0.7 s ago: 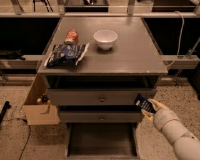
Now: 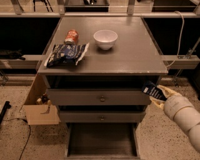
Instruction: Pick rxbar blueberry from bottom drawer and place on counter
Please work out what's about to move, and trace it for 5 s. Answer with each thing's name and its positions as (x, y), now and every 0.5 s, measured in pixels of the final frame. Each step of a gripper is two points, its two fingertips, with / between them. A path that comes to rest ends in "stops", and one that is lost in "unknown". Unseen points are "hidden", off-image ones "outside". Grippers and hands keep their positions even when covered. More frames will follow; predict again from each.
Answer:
dark blue rxbar blueberry bar: (155, 92) (159, 86) (164, 80) (170, 57) (176, 35) (180, 19) (171, 17) (159, 14) (149, 15) (143, 23) (141, 25)
robot gripper: (157, 86)/(150, 97) (162, 80)/(154, 92) (167, 74)/(157, 87) (173, 51)/(161, 65) (179, 27)/(165, 44) (183, 11)/(167, 30) (174, 9)/(160, 28) (162, 6)/(150, 24) (152, 7)/(141, 24) (145, 16)/(136, 31) (142, 18)/(134, 33)

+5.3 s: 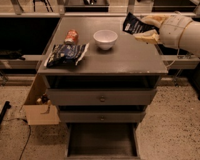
dark blue rxbar blueberry bar: (140, 27) (143, 28) (146, 30) (145, 33) (141, 35) (139, 41) (137, 44) (136, 46) (136, 50) (135, 53) (135, 52)
robot gripper: (141, 20)/(133, 35) (143, 21)/(136, 36) (146, 22)/(140, 38) (145, 25)/(140, 41) (142, 28)/(137, 43) (138, 32)/(135, 48) (137, 35)/(134, 50) (136, 37)/(133, 52) (137, 41)/(133, 56) (135, 45)/(132, 59) (135, 43)/(132, 58)

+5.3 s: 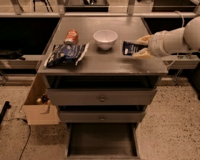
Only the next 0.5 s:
dark blue rxbar blueberry bar: (135, 49) (133, 57)
robot gripper: (136, 41)/(132, 55) (140, 32)/(134, 66)

